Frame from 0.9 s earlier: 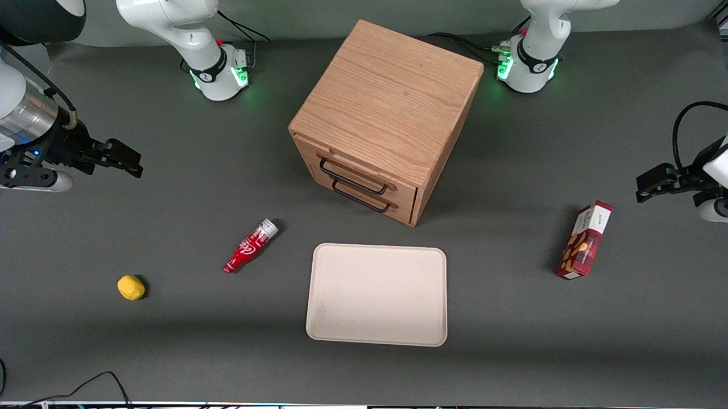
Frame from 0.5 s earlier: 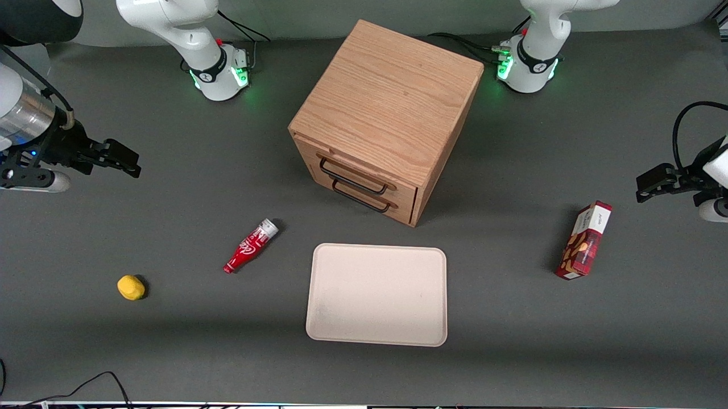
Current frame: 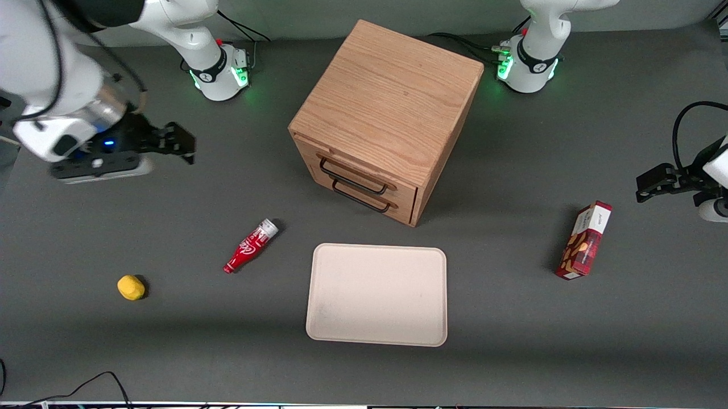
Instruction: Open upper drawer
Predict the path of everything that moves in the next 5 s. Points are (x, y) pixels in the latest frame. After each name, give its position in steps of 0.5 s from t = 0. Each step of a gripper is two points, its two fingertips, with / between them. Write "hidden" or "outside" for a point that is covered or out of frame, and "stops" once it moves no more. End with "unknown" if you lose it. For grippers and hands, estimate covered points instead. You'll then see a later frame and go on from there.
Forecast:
wooden upper drawer: (380, 126) (380, 126) (380, 126) (380, 126) (380, 126) (380, 126) (380, 126) (369, 146) (356, 170) (344, 192) (334, 212)
gripper: (144, 167)/(190, 161) (246, 152)/(287, 133) (301, 186)/(326, 153) (311, 199)/(328, 162) (323, 201)/(338, 165) (331, 207)/(345, 173) (337, 213)/(351, 180) (326, 238)/(340, 204) (304, 266)/(320, 231) (284, 289)/(304, 254) (269, 312)/(293, 277)

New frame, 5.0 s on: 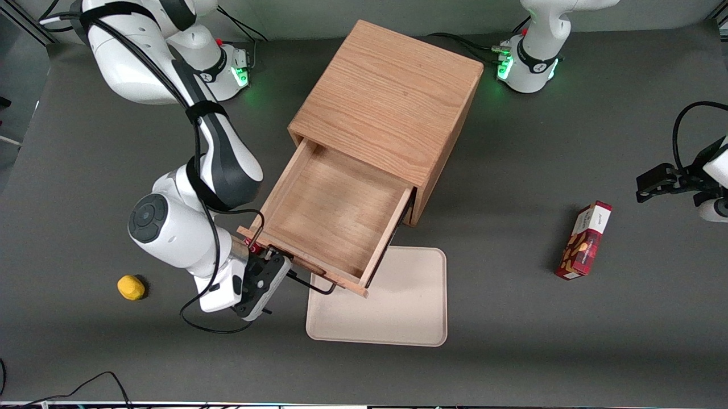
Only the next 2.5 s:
gripper: (270, 311)/(293, 277) (264, 318)/(289, 284) (252, 308)/(284, 275) (191, 266)/(232, 244) (128, 227)/(170, 218) (89, 193)/(127, 196)

